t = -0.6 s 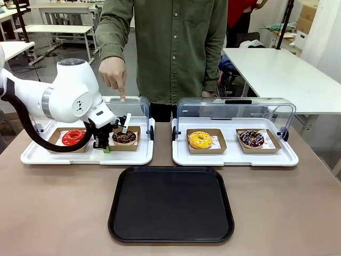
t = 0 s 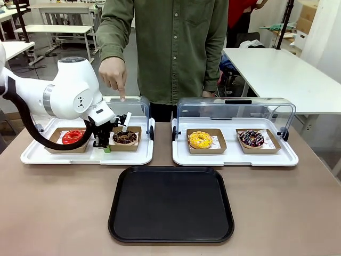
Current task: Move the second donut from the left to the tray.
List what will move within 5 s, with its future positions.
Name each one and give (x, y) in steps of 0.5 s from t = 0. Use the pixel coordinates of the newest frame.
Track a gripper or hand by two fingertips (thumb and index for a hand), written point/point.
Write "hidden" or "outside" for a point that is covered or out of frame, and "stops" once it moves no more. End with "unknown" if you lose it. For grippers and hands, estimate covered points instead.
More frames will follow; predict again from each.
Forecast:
chocolate sprinkled donut in cardboard box: (125, 138) (122, 135) (119, 133) (135, 146) (154, 164) (169, 183) (177, 192) stops
human hand on the left: (124, 84)/(123, 101) (132, 93)/(130, 105) (140, 102)/(137, 109) (143, 103)/(140, 109) (144, 103)/(141, 109) (145, 103)/(142, 109) (144, 103)/(141, 109) (143, 103)/(140, 109) (142, 103)/(139, 109) stops
robot's left gripper: (108, 150)/(108, 150) (109, 146)/(109, 146) (100, 142)/(100, 142) (113, 163)/(113, 162) (135, 183)/(135, 183) (151, 203)/(151, 202) (157, 211)/(157, 210) (159, 214)/(159, 214) (157, 224)/(161, 199) (159, 216)/(162, 188) (155, 214)/(159, 182)

